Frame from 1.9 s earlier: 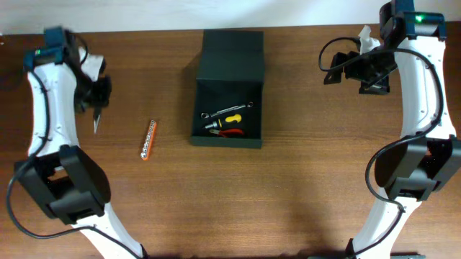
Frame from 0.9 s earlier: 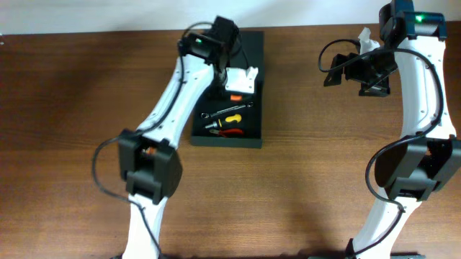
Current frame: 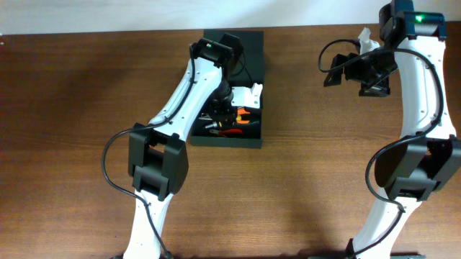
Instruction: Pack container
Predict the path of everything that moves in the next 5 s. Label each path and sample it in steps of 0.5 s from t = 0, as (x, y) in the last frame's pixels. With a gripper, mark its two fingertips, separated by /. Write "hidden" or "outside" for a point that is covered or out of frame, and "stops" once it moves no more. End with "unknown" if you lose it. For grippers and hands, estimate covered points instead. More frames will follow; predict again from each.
orange-handled needle-nose pliers: (225, 117) (224, 122) (222, 133) stops
robot's left gripper: (231, 114)/(231, 124) (230, 119)/(230, 129) (224, 112)/(226, 140) (183, 55)/(207, 84) (111, 97)/(142, 96) (139, 124)/(164, 129) (138, 138)/(158, 141) (140, 139)/(157, 142) (141, 138)/(152, 141) (144, 142)/(154, 144) (148, 143)/(152, 144)

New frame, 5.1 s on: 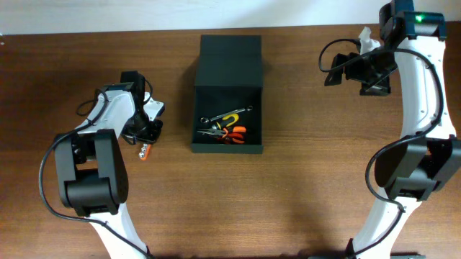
orange socket holder strip: (148, 140) (148, 136) (143, 93) (213, 86) (227, 101) (229, 107) (230, 103) stops
robot's left gripper: (149, 143)/(151, 144) (148, 141)/(151, 141) (144, 94)/(147, 95) (213, 85)/(213, 88) (226, 101)/(226, 104) (228, 103)/(229, 111) (222, 73)/(232, 104) (170, 49)/(197, 62) (157, 50)/(157, 50) (180, 75)/(180, 75) (195, 79)/(195, 79)
robot's right gripper: (327, 84)/(358, 93) (327, 84)/(358, 93) (327, 84)/(358, 93) (327, 84)/(358, 93) (327, 84)/(358, 93) (327, 84)/(358, 93) (327, 85)/(358, 94) (336, 73)/(336, 73) (307, 66)/(307, 66) (278, 77)/(278, 77) (273, 86)/(274, 86)

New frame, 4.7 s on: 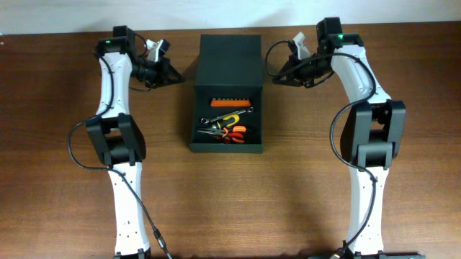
dark green box with hinged lid: (228, 94) (228, 94) (228, 94) (229, 89) (229, 79) (231, 74) (229, 94) (227, 115) (227, 119) stops
robot's left gripper: (185, 78)/(185, 78) (198, 82)/(198, 82) (200, 76)/(200, 76) (204, 70)/(204, 70) (207, 56)/(207, 56) (203, 45)/(203, 45) (196, 52)/(196, 52) (182, 44)/(182, 44) (152, 25)/(152, 25) (97, 42)/(106, 43) (121, 89)/(133, 92)
robot's right gripper: (274, 81)/(274, 81) (273, 87)/(273, 87) (266, 79)/(266, 79) (259, 76)/(259, 76) (261, 68)/(261, 68) (263, 61)/(263, 61) (268, 66)/(268, 66) (268, 80)/(268, 80) (278, 80)/(278, 80) (291, 84)/(291, 84) (291, 84)/(291, 84)

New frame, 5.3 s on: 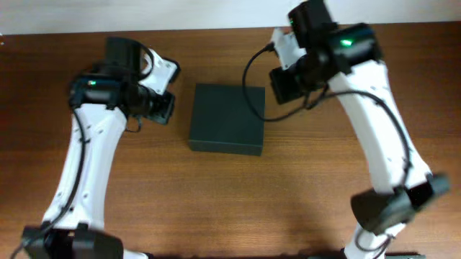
dark green box with hinged lid: (227, 119) (227, 119) (227, 119) (227, 119) (227, 119) (227, 117) (227, 113) stops
robot's left gripper: (168, 106)/(172, 107) (188, 116)/(190, 117) (187, 110)/(189, 112) (199, 112)/(200, 113) (202, 114)/(203, 115) stops
robot's right gripper: (276, 94)/(276, 94) (258, 121)/(258, 121) (257, 141)/(257, 141) (246, 168)/(246, 168) (238, 170)/(238, 170) (242, 173)/(242, 173) (245, 158)/(245, 157) (253, 149)/(253, 149) (250, 136)/(250, 136) (230, 145)/(230, 145) (250, 132)/(250, 132)

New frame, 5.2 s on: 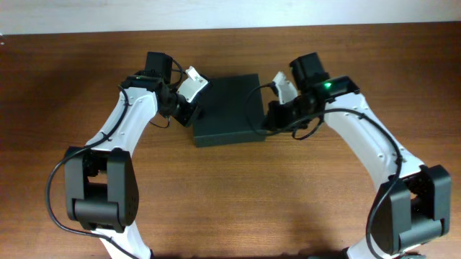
robot's left gripper: (203, 114)/(204, 115) (203, 114)/(204, 115) (202, 113)/(208, 117) (173, 87)/(189, 97) (67, 69)/(108, 79) (46, 77)/(105, 88) (48, 79)/(106, 90) (51, 85)/(108, 97) (59, 104)/(114, 115) (65, 118)/(118, 128) (65, 118)/(118, 128)
robot's right gripper: (263, 127)/(263, 127) (271, 140)/(271, 140) (266, 139)/(266, 139) (300, 111)/(300, 111) (384, 47)/(384, 47) (404, 97)/outside (399, 103)/outside (400, 107)/outside (374, 162)/(427, 162) (336, 181)/(374, 180) (323, 188)/(358, 185)

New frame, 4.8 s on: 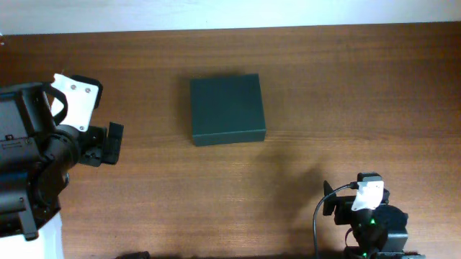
robot's left gripper: (65, 118)/(118, 128) (65, 118)/(118, 128) (65, 118)/(118, 128) (63, 144)/(118, 154) (107, 163)/(156, 178) (141, 169)/(178, 185) (145, 171)/(180, 186) (125, 176)/(163, 176) stops

